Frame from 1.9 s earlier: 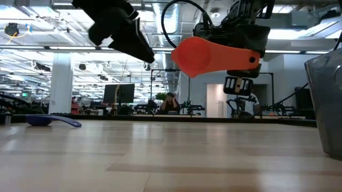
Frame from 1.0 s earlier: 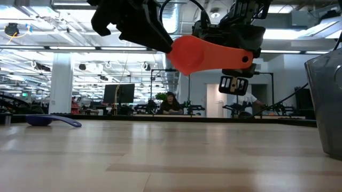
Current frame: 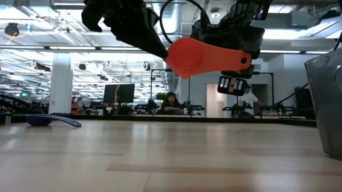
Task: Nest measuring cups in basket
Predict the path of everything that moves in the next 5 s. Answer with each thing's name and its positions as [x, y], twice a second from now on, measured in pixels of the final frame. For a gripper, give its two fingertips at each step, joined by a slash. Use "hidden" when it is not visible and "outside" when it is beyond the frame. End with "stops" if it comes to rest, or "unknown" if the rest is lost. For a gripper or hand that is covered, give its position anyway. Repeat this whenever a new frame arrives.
orange measuring cup: [201, 58] [202, 59] [201, 59] [198, 66] [198, 65] [209, 42] [224, 18] [231, 15] [231, 16] [230, 17] [232, 14]
robot's left gripper: [168, 58]/[167, 58] [169, 61]/[169, 61] [169, 61]/[169, 61] [165, 64]/[165, 64] [162, 59]/[162, 59] [186, 25]/[186, 25] [200, 5]/[200, 5] [208, 1]/[208, 1] [209, 8]/[209, 8] stops
robot's right gripper: [246, 46]/[242, 65] [246, 45]/[241, 65] [241, 45]/[238, 74] [234, 61]/[236, 84] [242, 81]/[245, 94] [250, 39]/[251, 50] [257, 36]/[258, 44] [261, 30]/[260, 37] [270, 10]/[262, 13] [260, 6]/[252, 7] [268, 8]/[247, 11]

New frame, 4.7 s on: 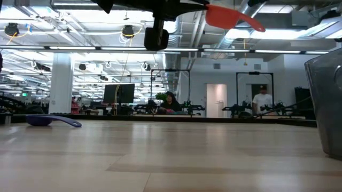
orange measuring cup: [230, 18] [233, 12] [236, 6] [237, 2] [237, 3] [238, 4] [238, 4] [239, 5] [242, 8] [298, 8] hidden
robot's left gripper: [209, 8]/[209, 8] [210, 3]/[210, 3] outside outside outside outside outside outside [212, 3]/outside [206, 12]/outside [204, 22]/[210, 1]
robot's right gripper: outside/[249, 3] [266, 10]/[245, 10] [257, 15]/[240, 14] [258, 14]/[239, 14] [256, 13]/[243, 14] [256, 13]/[244, 14] [257, 13]/[245, 14] [258, 14]/[246, 15] [261, 15]/[250, 17] [291, 13]/[275, 19] outside

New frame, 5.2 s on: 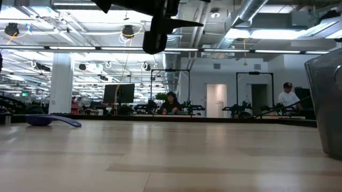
robot's left gripper: [204, 25]/[210, 4] [192, 51]/[201, 37] [189, 56]/[196, 44] stops

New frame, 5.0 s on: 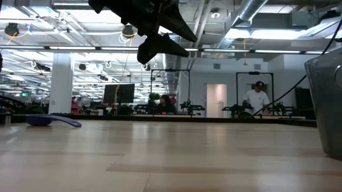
gray plastic basket: [329, 101] [333, 76] [336, 102] [335, 102] [335, 102] [335, 102] [335, 102] [335, 102] [334, 102] [333, 102] [338, 86]

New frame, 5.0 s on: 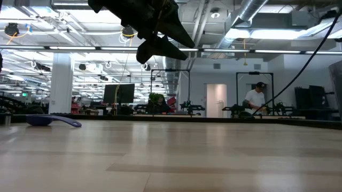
purple measuring cup: [48, 121] [48, 121] [48, 121] [48, 121] [48, 121] [48, 121] [76, 121] [104, 123] [120, 124] [189, 125] [209, 126]
robot's left gripper: [187, 59]/[193, 49] [187, 59]/[193, 49] [185, 63]/[192, 53] [93, 91]/[96, 92] [46, 93]/[50, 96] [43, 106]/[47, 109] [48, 124]/[49, 125] [138, 85]/[138, 85] [83, 103]/[83, 103] [127, 111]/[127, 111] [81, 105]/[81, 105]
robot's right gripper: outside outside outside [233, 4]/[233, 5] [227, 33]/[228, 33] [238, 32]/[239, 32] [242, 30]/[242, 30] [246, 25]/[246, 25] [250, 17]/[250, 18] stops

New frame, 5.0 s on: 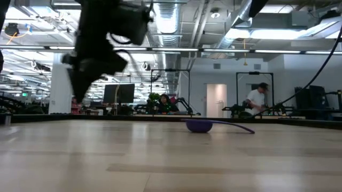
purple measuring cup: [209, 126] [209, 126] [209, 126] [209, 126] [209, 126] [209, 126] [208, 126] [203, 126] [200, 125] stops
robot's left gripper: [81, 105]/[81, 105] [28, 82]/[28, 82] [52, 78]/[52, 78] [68, 79]/[68, 79] [61, 96]/[61, 96] [61, 107]/[61, 107] stops
robot's right gripper: [249, 18]/[249, 18] [215, 49]/[216, 49] [215, 99]/[215, 100] [186, 75]/[186, 76] [235, 95]/[235, 96] [235, 110]/[235, 110] [236, 133]/[236, 133] [214, 125]/[214, 125] [209, 121]/[209, 121] [189, 95]/[189, 95] [194, 98]/[194, 100]

